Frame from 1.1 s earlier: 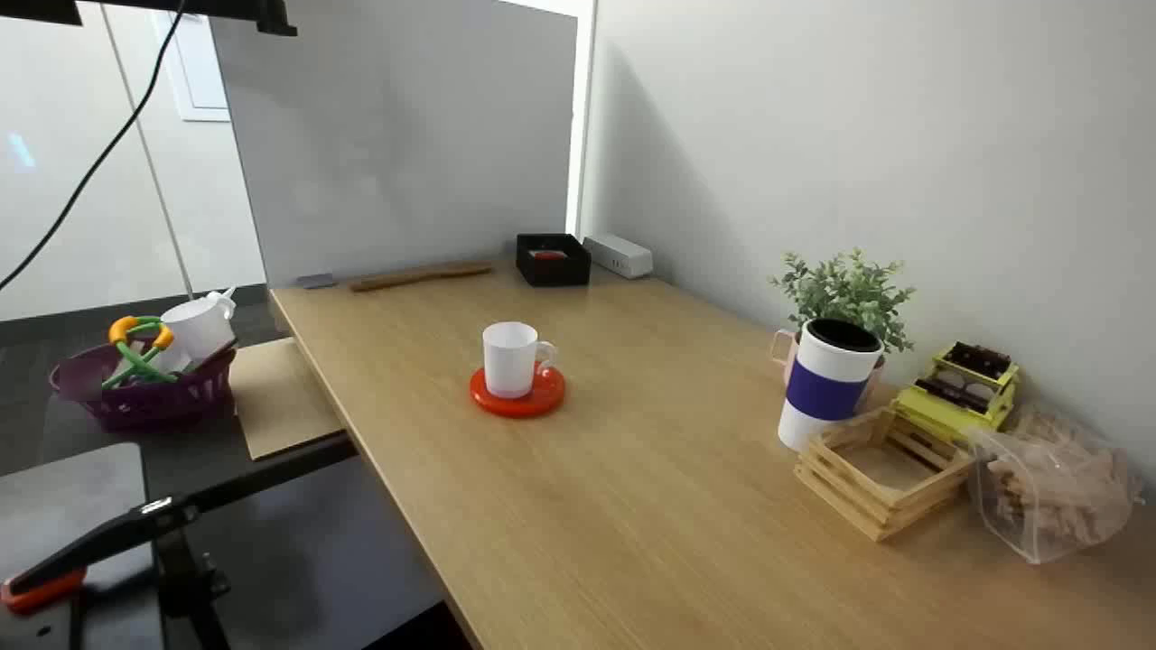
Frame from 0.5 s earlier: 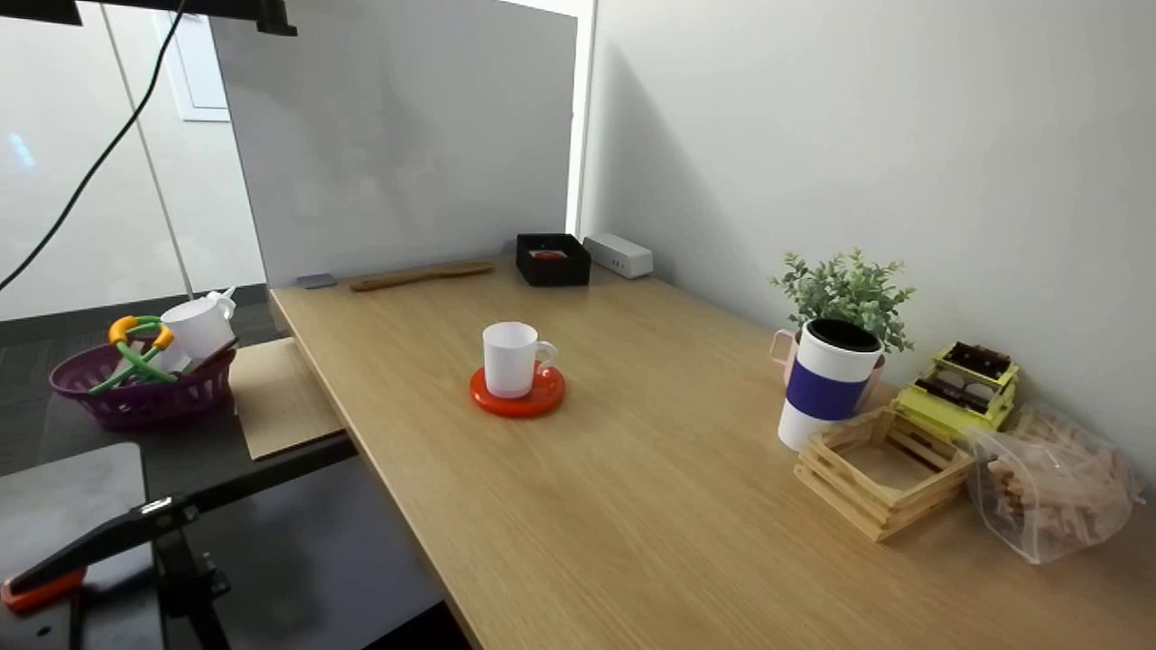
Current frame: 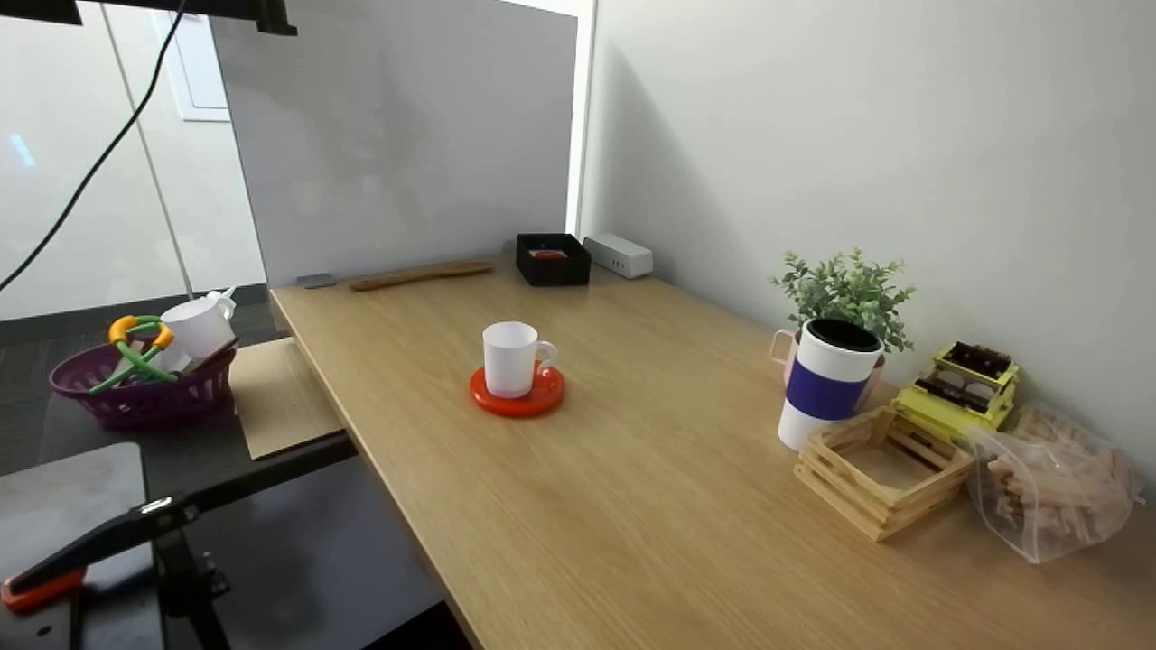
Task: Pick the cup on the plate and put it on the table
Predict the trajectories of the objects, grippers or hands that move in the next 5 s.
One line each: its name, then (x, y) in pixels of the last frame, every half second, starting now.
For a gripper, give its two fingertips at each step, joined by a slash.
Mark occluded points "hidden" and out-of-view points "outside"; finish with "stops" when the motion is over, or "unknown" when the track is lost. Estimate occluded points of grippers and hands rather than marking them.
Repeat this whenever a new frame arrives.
gripper: outside (655, 77)/(554, 45) (647, 112)/(550, 81) (619, 148)/(532, 115) (573, 224)/(500, 196) (578, 242)/(508, 215) (602, 268)/(538, 241) (579, 306)/(523, 279) (579, 314)/(525, 287) (568, 353)/(518, 322) (551, 359)/(505, 328)

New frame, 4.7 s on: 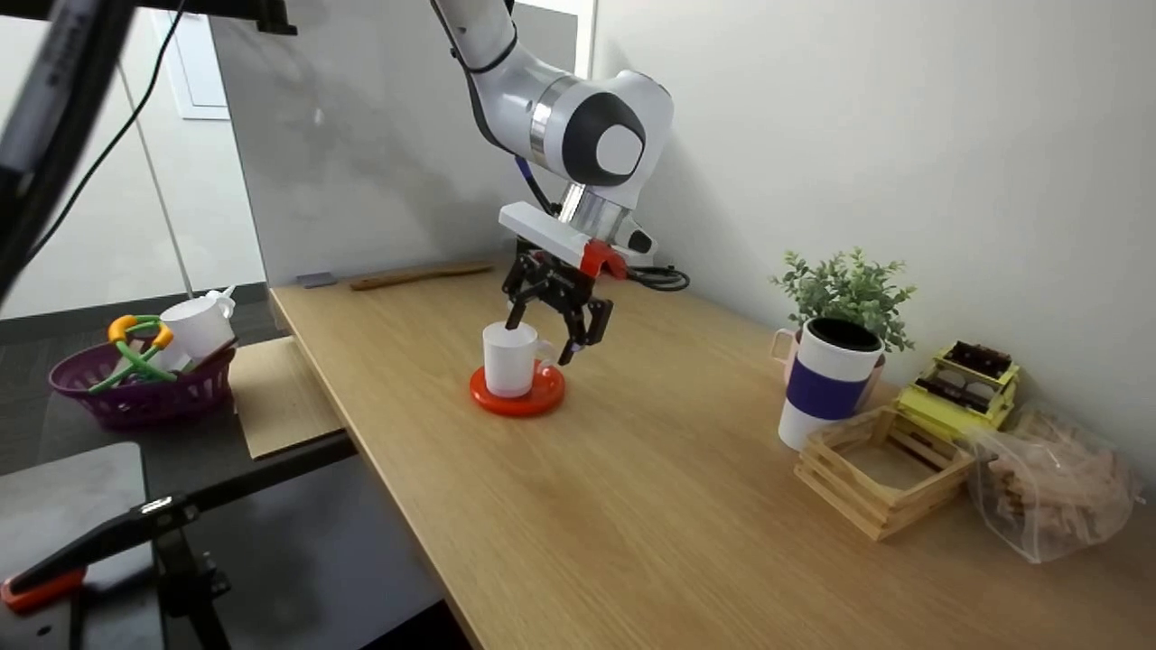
small white cup: (513, 359) (512, 355) (499, 347) (492, 334) (489, 323) (516, 318) (542, 316) (571, 328) (608, 352) (651, 409) (644, 455)
gripper: (562, 363)/(513, 331) (537, 354)/(503, 328) (518, 345)/(509, 337) (510, 341)/(509, 340) (490, 323)/(490, 322) (484, 309)/(483, 308) (545, 325)/(544, 324) (570, 347)/(570, 345) (607, 355)/(607, 354) (637, 416)/(637, 415) (614, 445)/(622, 439)

